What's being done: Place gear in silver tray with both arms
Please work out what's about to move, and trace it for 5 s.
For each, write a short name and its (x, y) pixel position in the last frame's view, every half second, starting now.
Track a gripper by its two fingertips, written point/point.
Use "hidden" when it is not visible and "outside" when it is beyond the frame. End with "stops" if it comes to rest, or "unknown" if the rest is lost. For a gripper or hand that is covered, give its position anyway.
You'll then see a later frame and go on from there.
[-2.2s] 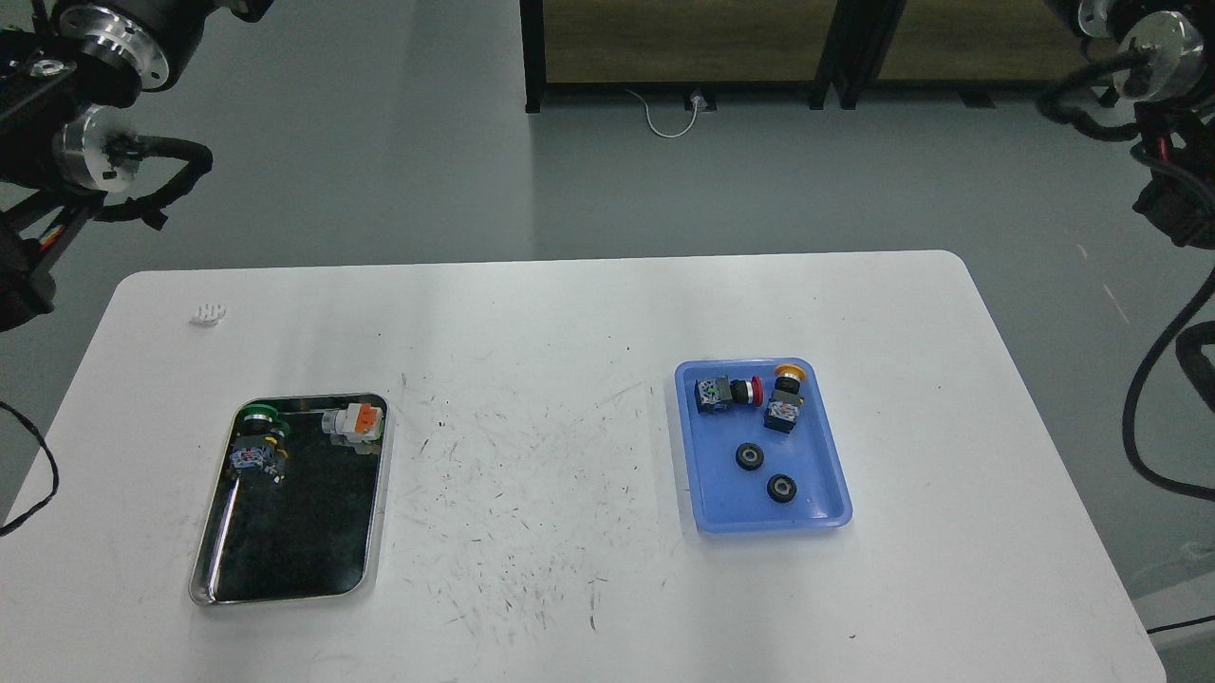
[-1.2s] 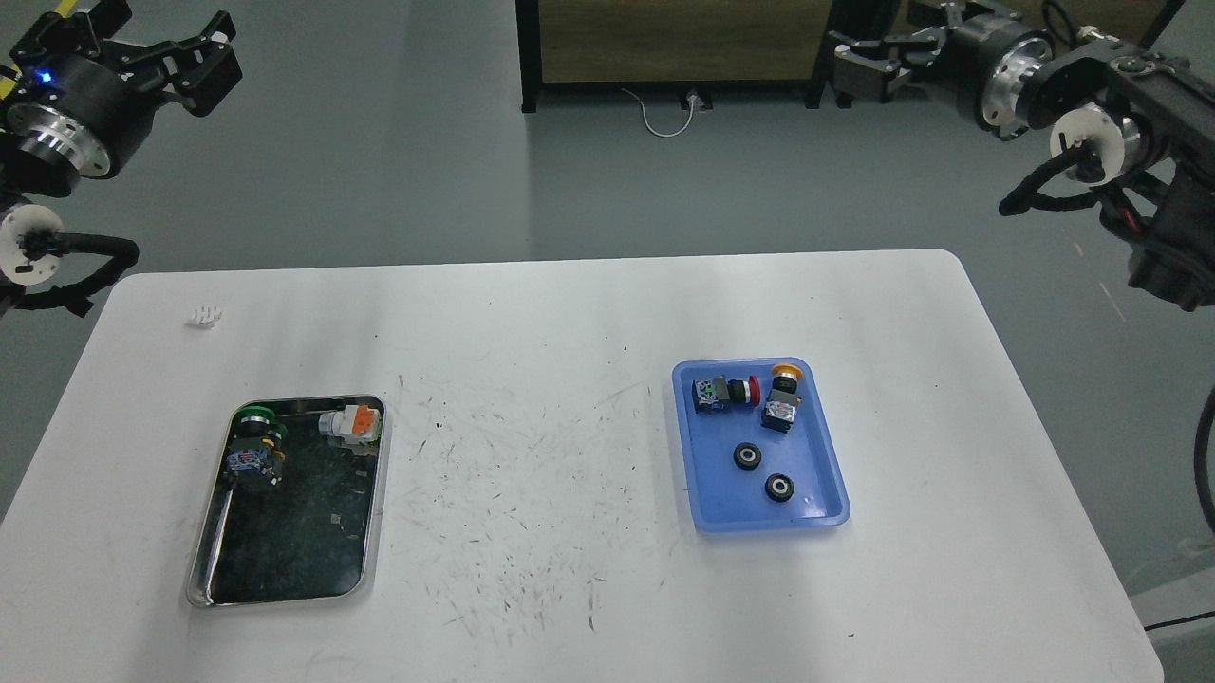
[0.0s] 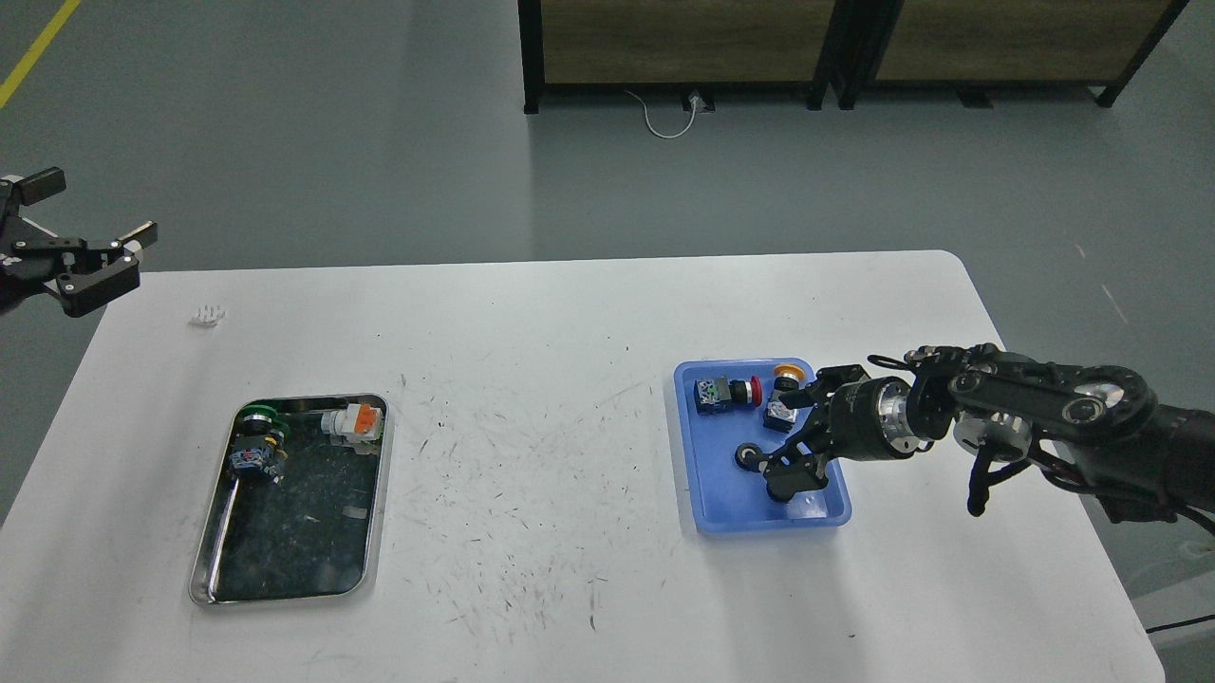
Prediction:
small black gear: (748, 455) (748, 455) (748, 455) (748, 455) (748, 455) (746, 450) (715, 417) (624, 409) (566, 450) (567, 464) (548, 469)
robot's left gripper: (117, 174)/(117, 247) (113, 183)/(113, 255) (111, 182)/(110, 253) (107, 181)/(106, 252) (103, 185)/(102, 256) (103, 192)/(101, 263) (94, 188)/(92, 259) (64, 181)/(62, 253) (51, 179)/(53, 252) (47, 181)/(49, 254) (42, 173)/(45, 247)
robot's right gripper: (751, 380)/(793, 430) (739, 407)/(778, 448) (746, 416)/(780, 454) (739, 411)/(770, 447) (741, 415)/(761, 438) (742, 426)/(749, 433) (720, 371)/(727, 381) (598, 379)/(609, 388) (518, 441)/(532, 448) (554, 434)/(571, 442) (529, 413)/(545, 425)

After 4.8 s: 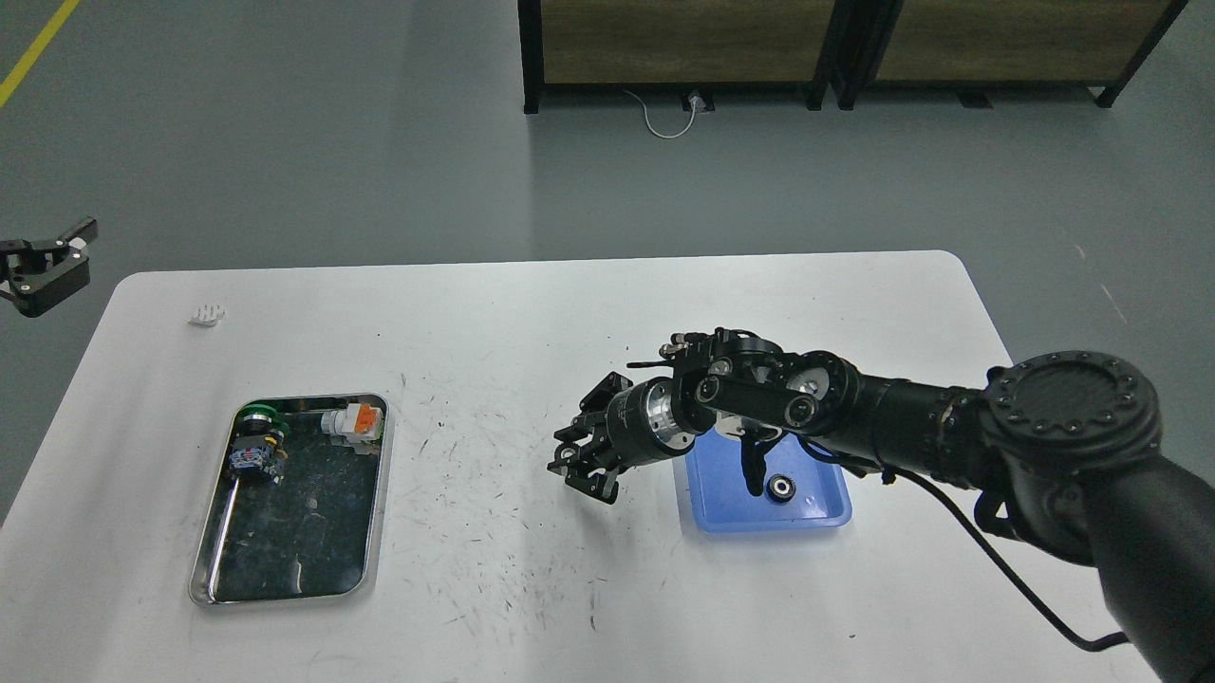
small black gear: (566, 455) (519, 491) (531, 531) (532, 535) (532, 535) (532, 535) hidden (532, 535) stops
robot's left gripper: (45, 175)/(48, 249) (34, 171)/(40, 247) (26, 182)/(32, 256) (20, 174)/(27, 250) (193, 133)/(207, 209) (522, 319)/(505, 376) (627, 479)/(598, 522) (572, 510)/(542, 549) (569, 506)/(543, 541) (553, 518)/(529, 553) (546, 525)/(530, 548)
robot's right gripper: (549, 422)/(566, 430) (505, 458)/(522, 475) (511, 472)/(546, 507) (510, 422)/(553, 469) (687, 178)/(706, 245) outside/(931, 76) outside/(962, 69) outside/(958, 77) outside/(959, 78) outside/(954, 81) outside/(953, 85)

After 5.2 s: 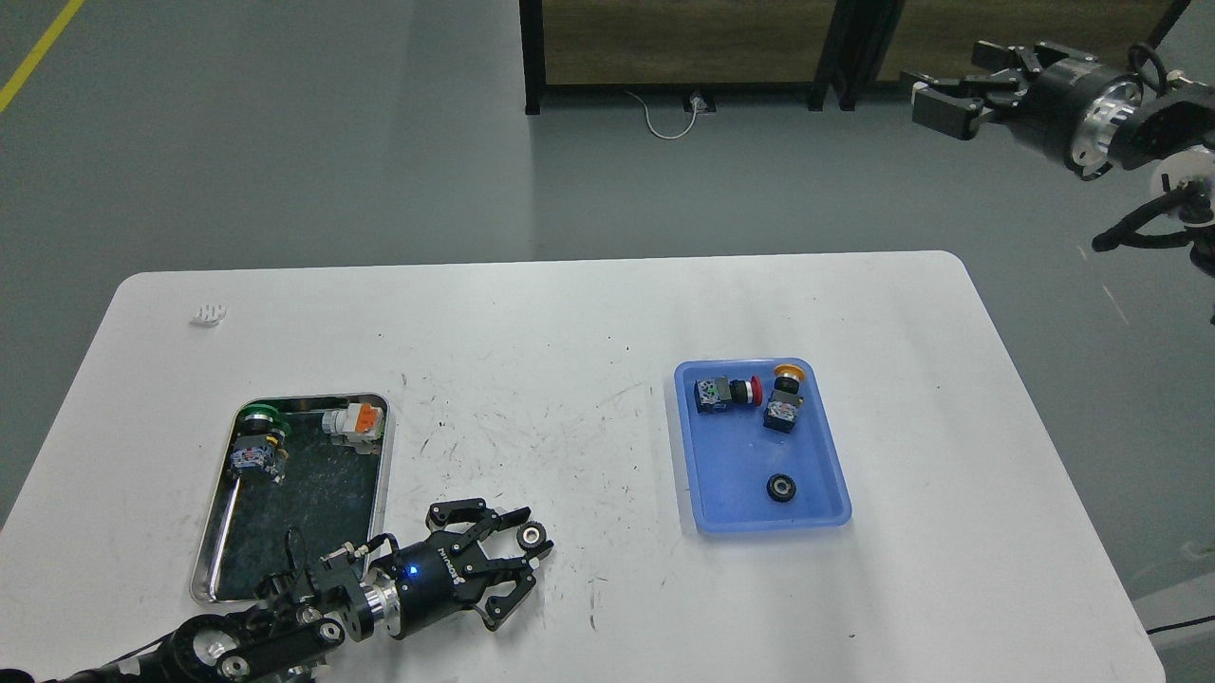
small black gear: (532, 535) (466, 463) (356, 489) (310, 532) (302, 542) stops
robot's left gripper: (544, 529)/(535, 543) (521, 469)/(516, 479) (357, 466)/(352, 477) (325, 528)/(314, 547) (309, 516)/(292, 557) (185, 342)/(189, 405) (97, 165)/(117, 242) (85, 161)/(104, 238) stops
robot's right gripper: (970, 1)/(953, 88) (969, 4)/(953, 90) (933, 16)/(919, 100) (925, 21)/(912, 104) (901, 28)/(892, 110) (829, 123)/(842, 197) (810, 345)/(846, 401) (786, 420)/(825, 469) (757, 417)/(795, 465) (751, 437)/(790, 482) (757, 446)/(786, 479)

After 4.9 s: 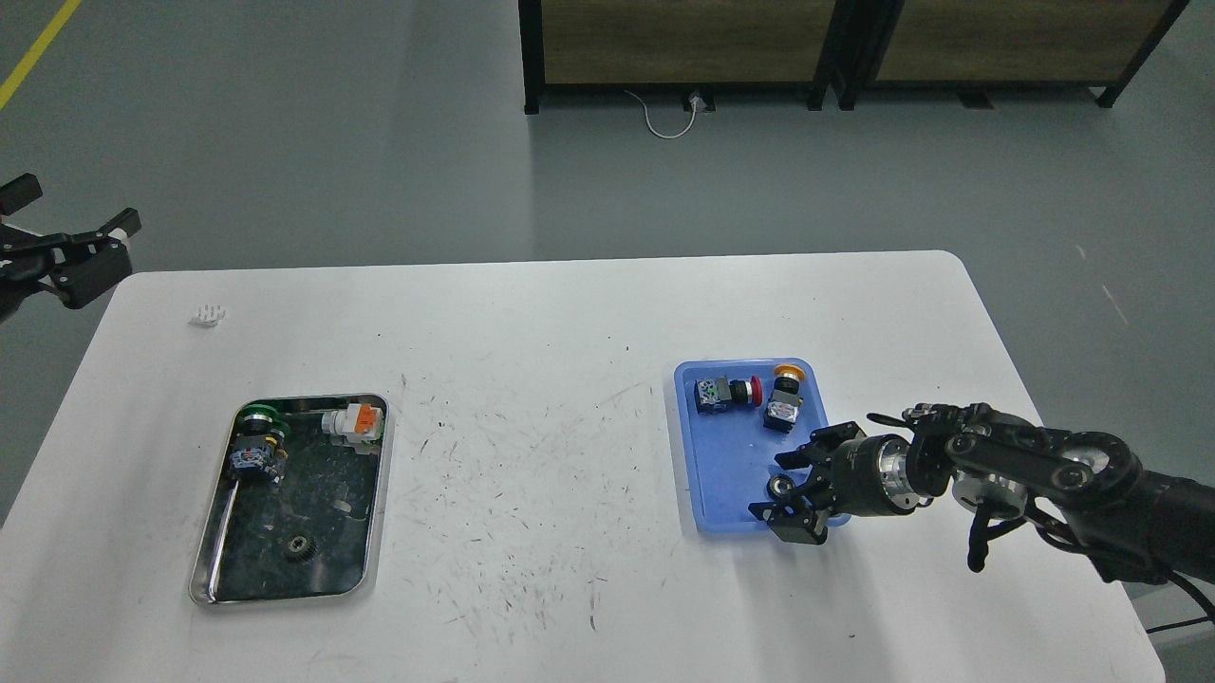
small black gear: (780, 488) (780, 488) (768, 478) (679, 424) (539, 515) (524, 523) (519, 529) (516, 543) (513, 561) (510, 575) (509, 582)
robot's left gripper: (87, 170)/(105, 246) (86, 170)/(104, 246) (82, 170)/(100, 247) (94, 178)/(110, 254) (98, 177)/(113, 252) (108, 182)/(122, 256) (123, 165)/(138, 240) (313, 299)/(300, 358) (481, 466)/(451, 507) (521, 535)/(489, 567) (553, 545)/(519, 576)
robot's right gripper: (756, 445)/(787, 480) (766, 451)/(786, 473) (773, 454)/(780, 462) (654, 392)/(662, 402) (525, 481)/(538, 491) (512, 445)/(556, 481) (540, 309)/(579, 361) (693, 182)/(716, 246) (785, 154)/(800, 221) (793, 153)/(808, 219) (803, 153)/(818, 219)

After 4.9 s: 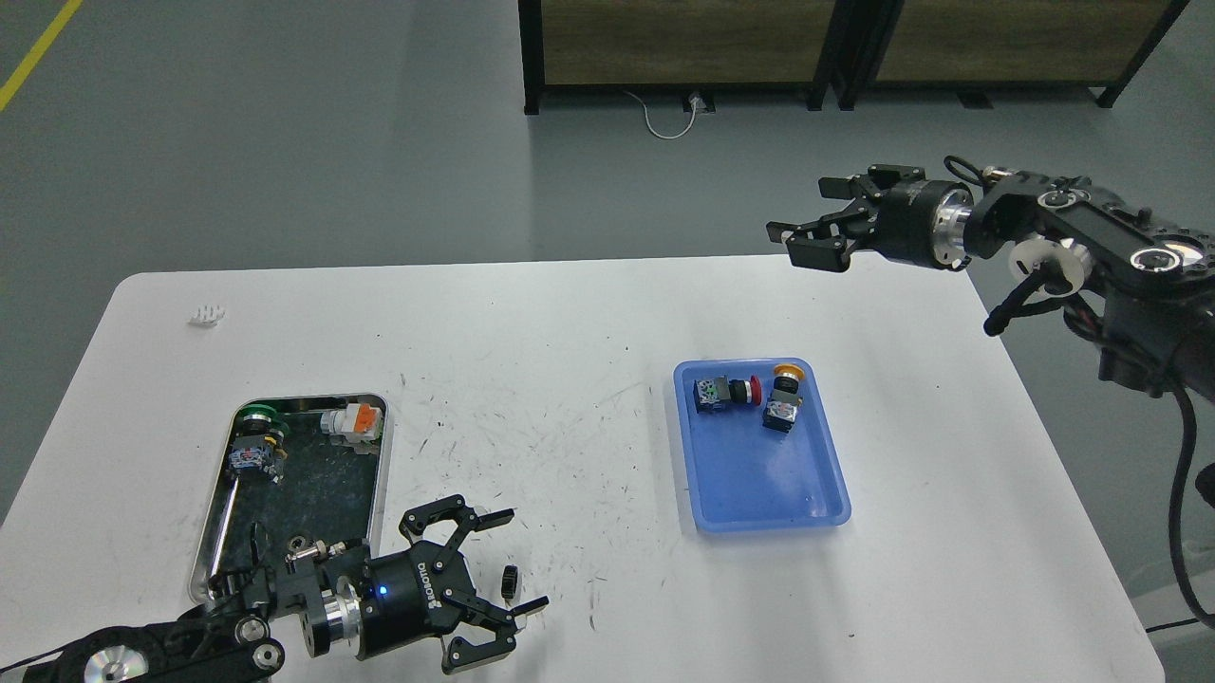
small black gear: (509, 582) (509, 582) (509, 582) (509, 582) (509, 582) (509, 582) (509, 582) (493, 567) (443, 518) (393, 468) (356, 491)
robot's left gripper: (548, 545)/(515, 575) (546, 552)/(513, 582) (527, 560)/(495, 590) (530, 562)/(502, 588) (529, 573)/(507, 593) (529, 572)/(511, 588) (527, 574)/(514, 585) (524, 574)/(517, 580) (524, 564)/(517, 571) (426, 469)/(421, 478) (370, 485)/(364, 496)

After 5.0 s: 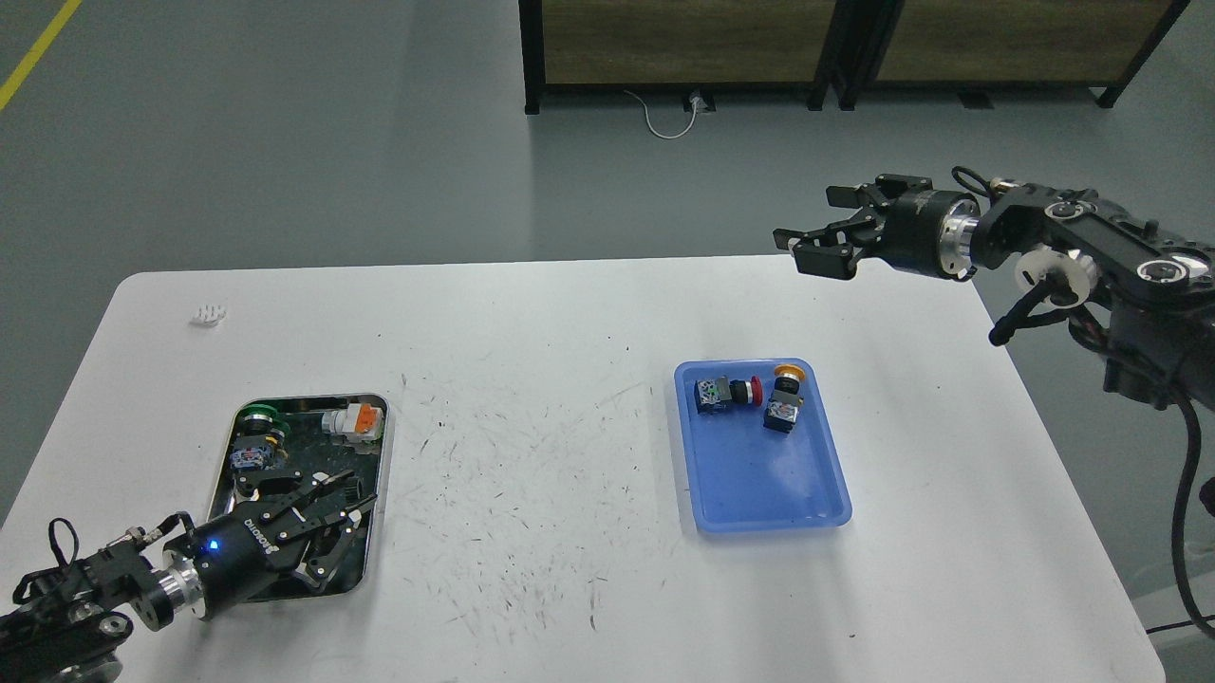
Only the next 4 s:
small black gear: (355, 491) (329, 497) (326, 499) (331, 493) (334, 484) stops
robot's left gripper: (369, 485)/(363, 496) (338, 483)/(331, 498) (336, 484)/(326, 506) (336, 483)/(324, 510) (337, 480)/(325, 507) (332, 462)/(318, 497) (265, 295)/(261, 356) (260, 61)/(266, 139) outside/(274, 14)
robot's right gripper: (810, 161)/(823, 227) (811, 160)/(824, 227) (812, 160)/(825, 227) (811, 159)/(824, 226) (812, 159)/(825, 226) (813, 157)/(826, 225) (880, 98)/(880, 175) outside/(1005, 79) outside/(1075, 17)

